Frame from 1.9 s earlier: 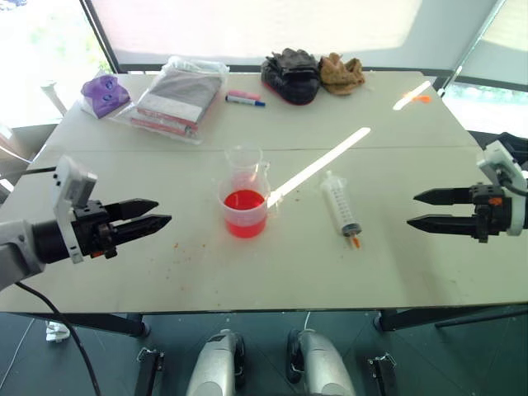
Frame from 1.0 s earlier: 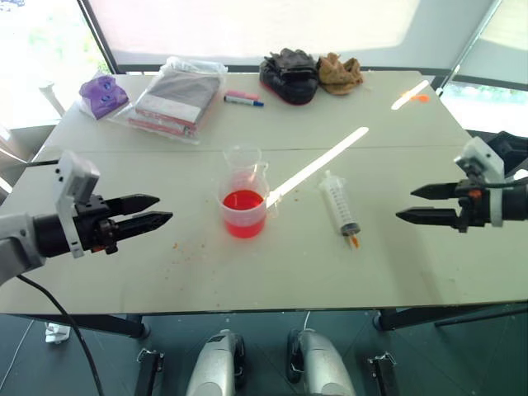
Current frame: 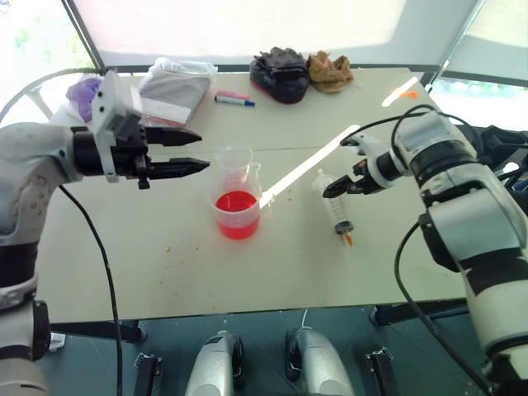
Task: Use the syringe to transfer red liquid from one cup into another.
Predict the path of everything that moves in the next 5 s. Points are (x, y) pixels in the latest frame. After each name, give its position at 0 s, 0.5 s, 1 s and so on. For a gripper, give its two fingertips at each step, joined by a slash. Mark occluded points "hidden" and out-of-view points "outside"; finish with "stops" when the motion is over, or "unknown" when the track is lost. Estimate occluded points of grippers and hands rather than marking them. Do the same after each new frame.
clear syringe with orange tip: (335, 206) (338, 205) (317, 134) (295, 63) (255, 112) (237, 144) (231, 157) (231, 162) (235, 160) (236, 155) (236, 151)
left gripper: (202, 138)/(210, 163) (198, 151)/(209, 174) (178, 132)/(190, 153) (158, 113)/(171, 132) (155, 101)/(170, 120) (163, 95)/(176, 115) (196, 91)/(206, 115) (218, 96)/(226, 120) (231, 97)/(239, 120) (232, 87)/(241, 109) (232, 77)/(241, 98)
right gripper: (328, 188)/(323, 196) (322, 189)/(317, 196) (304, 113)/(298, 118) (287, 38)/(280, 39) (258, 89)/(238, 99) (242, 124)/(221, 137) (236, 138)/(215, 151) (236, 143)/(214, 156) (240, 142)/(219, 154) (242, 137)/(219, 149) (243, 137)/(220, 149)

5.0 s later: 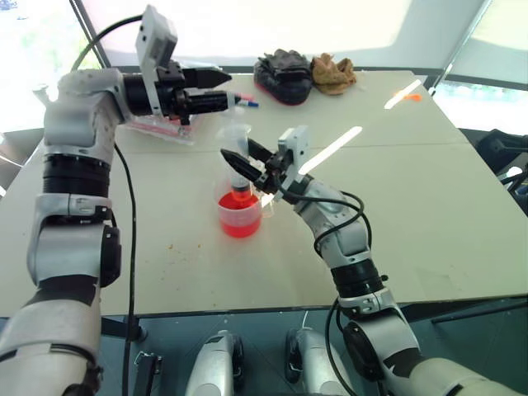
clear syringe with orange tip: (236, 151) (233, 141) (230, 132) (235, 102) (243, 62) (232, 80) (229, 93) (229, 97) (227, 101) (226, 107) (225, 114)
left gripper: (232, 77)/(241, 98) (212, 83)/(222, 104) (192, 89)/(203, 111) (178, 95)/(190, 114) (170, 91)/(186, 106) (164, 64)/(182, 79) (191, 17)/(209, 36) (200, 17)/(215, 38) (211, 22)/(224, 47) (212, 34)/(224, 60) (213, 49)/(224, 74)
right gripper: (243, 137)/(220, 149) (240, 130)/(217, 142) (237, 123)/(214, 136) (245, 93)/(219, 102) (256, 46)/(226, 51) (242, 71)/(217, 78) (237, 85)/(214, 94) (235, 88)/(212, 97) (234, 90)/(210, 99) (232, 96)/(210, 108) (231, 100)/(209, 112)

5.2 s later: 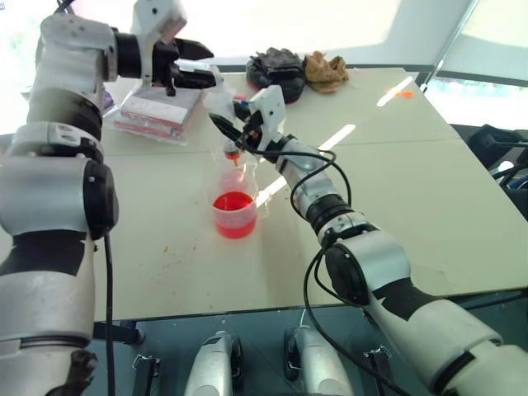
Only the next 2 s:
clear syringe with orange tip: (224, 116) (226, 121) (233, 121) (229, 97) (301, 81)
left gripper: (214, 55)/(224, 79) (214, 66)/(219, 93) (216, 69)/(224, 94) (213, 62)/(224, 87) (199, 110)/(208, 126)
right gripper: (230, 101)/(209, 114) (231, 104)/(210, 116) (238, 101)/(217, 113) (235, 78)/(213, 90) (299, 61)/(286, 67)

